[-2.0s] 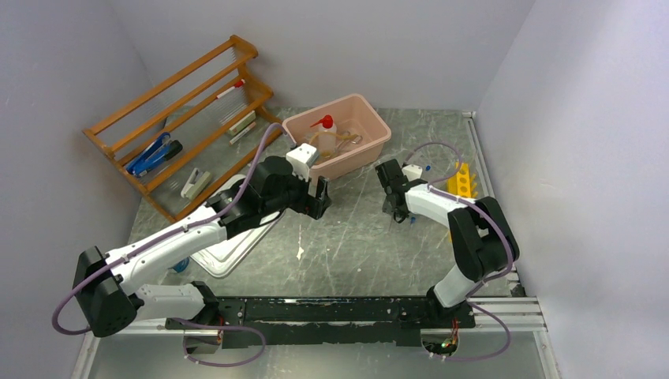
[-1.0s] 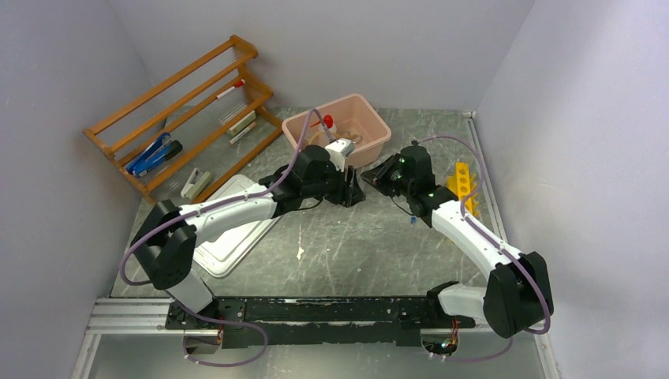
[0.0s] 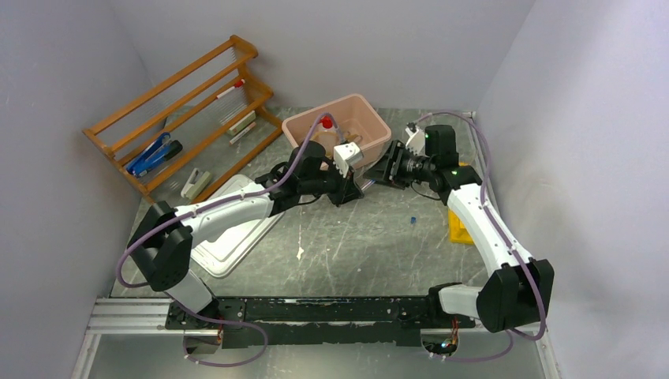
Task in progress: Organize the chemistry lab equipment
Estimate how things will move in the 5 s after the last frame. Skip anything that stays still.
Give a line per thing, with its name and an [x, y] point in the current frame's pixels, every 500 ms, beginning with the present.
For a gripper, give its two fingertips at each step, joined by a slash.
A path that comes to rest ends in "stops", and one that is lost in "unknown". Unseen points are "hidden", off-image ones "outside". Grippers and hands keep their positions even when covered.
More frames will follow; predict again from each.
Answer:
robot's left gripper: [363, 194]/[363, 195] [360, 191]/[365, 200] [330, 175]/[346, 191] [316, 183]/[332, 199] stops
robot's right gripper: [365, 175]/[373, 179] [369, 180]/[371, 181] [428, 170]/[431, 171] [451, 164]/[455, 166] [440, 169]/[443, 170] [435, 167]/[438, 168] [435, 167]/[438, 168] [435, 166]/[438, 167] [435, 168]/[438, 169] [433, 169]/[439, 171] [432, 173]/[441, 177]

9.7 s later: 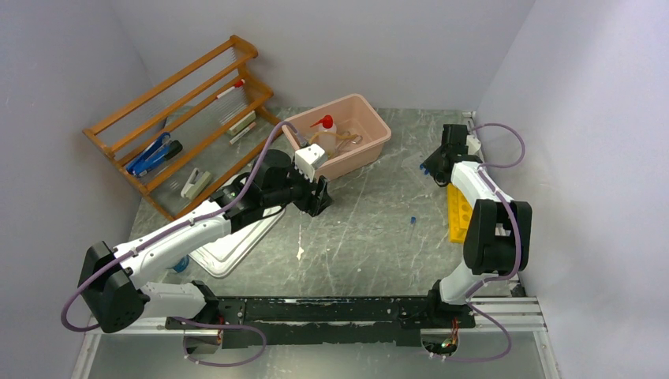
second blue-capped test tube: [412, 225] [412, 225] [412, 225] [403, 215] [393, 203] [385, 192] [380, 182] [377, 179] [378, 181] [380, 180] hidden
robot's left gripper: [319, 187]/[333, 200] [319, 187]/[333, 200] [317, 186]/[336, 202] [319, 187]/[337, 202] [324, 191]/[340, 206] [368, 178]/[383, 187] [378, 185]/[381, 187] [376, 188]/[377, 189] [375, 191]/[376, 191] [369, 183]/[378, 194] [352, 180]/[364, 194]
robot's right gripper: [427, 167]/[432, 173] [435, 159]/[443, 167] [414, 210]/[425, 218] [410, 221]/[418, 226] [405, 215]/[407, 216] [384, 173]/[386, 174] [379, 168]/[381, 169] [380, 163]/[388, 168] [380, 174]/[386, 178] [389, 172]/[391, 174] [432, 171]/[435, 172]

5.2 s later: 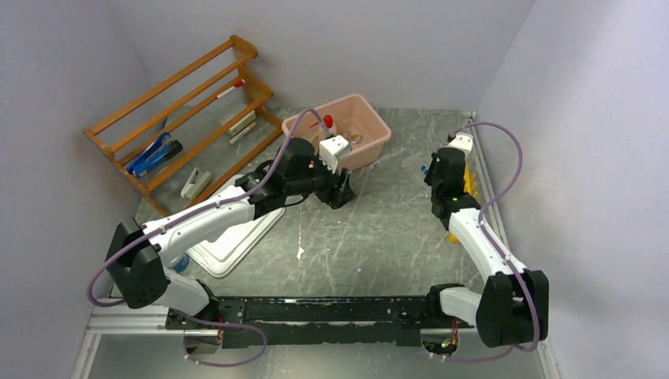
white plastic lid: [232, 225] [232, 225] [232, 225] [232, 225] [232, 225] [232, 225] [232, 225] [232, 225] [232, 225] [237, 228] [264, 239]
robot's left gripper: [344, 183]/[357, 196] [339, 185]/[352, 198] [339, 186]/[351, 199] [339, 186]/[351, 199] [339, 187]/[350, 198] [339, 187]/[350, 198] [330, 184]/[344, 195] [273, 206]/[292, 210] [260, 215]/[278, 218] [278, 218]/[286, 219] [316, 238]/[325, 239]
robot's right gripper: [437, 167]/[440, 168] [438, 165]/[441, 166] [434, 168]/[437, 169] [433, 171]/[436, 171] [431, 176]/[434, 176] [430, 171]/[439, 173] [428, 152]/[440, 155] [367, 177]/[379, 181] [364, 184]/[376, 188] [373, 181]/[386, 184] [380, 186]/[392, 190]

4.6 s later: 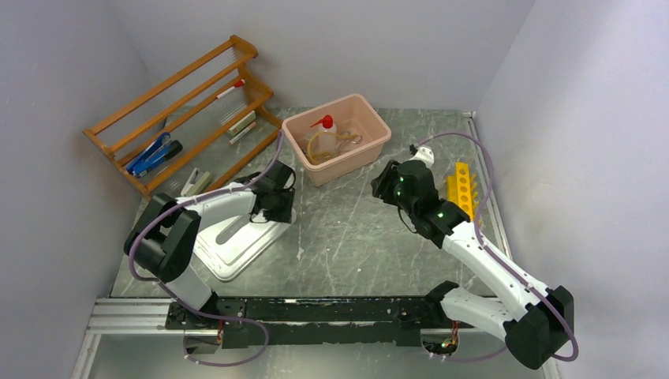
white plastic lid: [239, 230] [274, 243] [275, 242] [275, 242] [284, 238] [295, 236] [298, 238] [298, 238] [298, 238] [298, 234] [309, 228]
robot's left gripper: [284, 221]/[291, 222] [321, 237]/[335, 240] [285, 210]/[307, 210] [261, 221]/[281, 215] [250, 225]/[274, 218] [240, 249]/[267, 237] [243, 273]/[267, 256] [245, 251]/[270, 238] [255, 228]/[278, 225] [265, 211]/[285, 218] [298, 227]/[312, 245]
robot's right gripper: [374, 181]/[386, 185] [381, 191]/[393, 195] [349, 226]/[364, 227] [325, 230]/[334, 228] [329, 229]/[335, 227] [346, 231]/[350, 230] [351, 230]/[351, 230] [346, 236]/[358, 239] [347, 239]/[354, 244] [346, 238]/[351, 242] [361, 231]/[366, 235]

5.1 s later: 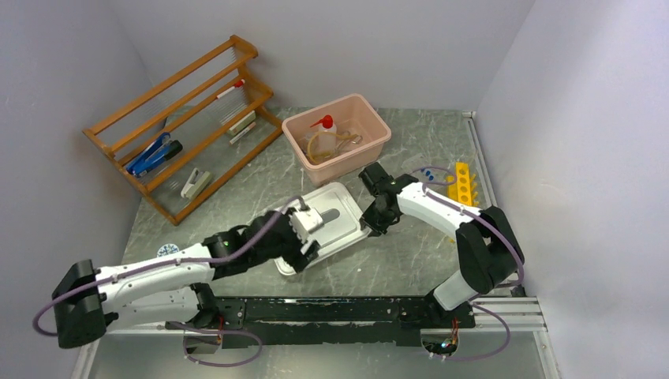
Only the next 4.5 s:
white plastic lid: [311, 227] [313, 227] [313, 228] [312, 230] [316, 229] [315, 234] [314, 234] [313, 232] [315, 233] [319, 195]
robot's left gripper: [304, 232]/[318, 254] [315, 241]/[324, 266] [316, 243]/[323, 267] [315, 244]/[317, 253] [317, 240]/[318, 243] [314, 243]/[316, 247] [313, 242]/[315, 246] [314, 239]/[316, 243] [328, 219]/[344, 253] [305, 136]/[336, 150]
robot's right gripper: [364, 230]/[369, 234] [364, 236]/[368, 240] [364, 237]/[367, 241] [362, 238]/[364, 241] [356, 209]/[373, 227] [359, 213]/[377, 232] [362, 224]/[377, 245] [354, 221]/[355, 225] [356, 213]/[358, 217] [358, 177]/[360, 181]

